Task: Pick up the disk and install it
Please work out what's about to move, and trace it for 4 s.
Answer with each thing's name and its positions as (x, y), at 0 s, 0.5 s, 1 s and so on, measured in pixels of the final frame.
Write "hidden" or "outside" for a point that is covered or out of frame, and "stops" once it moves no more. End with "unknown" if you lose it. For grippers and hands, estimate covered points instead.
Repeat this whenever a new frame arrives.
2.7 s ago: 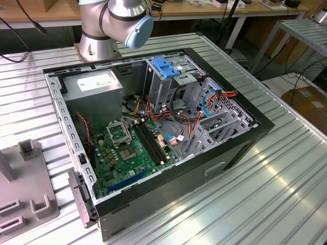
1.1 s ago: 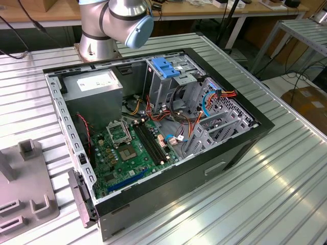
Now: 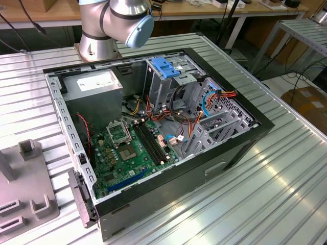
hard disk in blue caddy: hidden hidden hidden hidden hidden (2, 100) (4, 93) (6, 85) (8, 79)

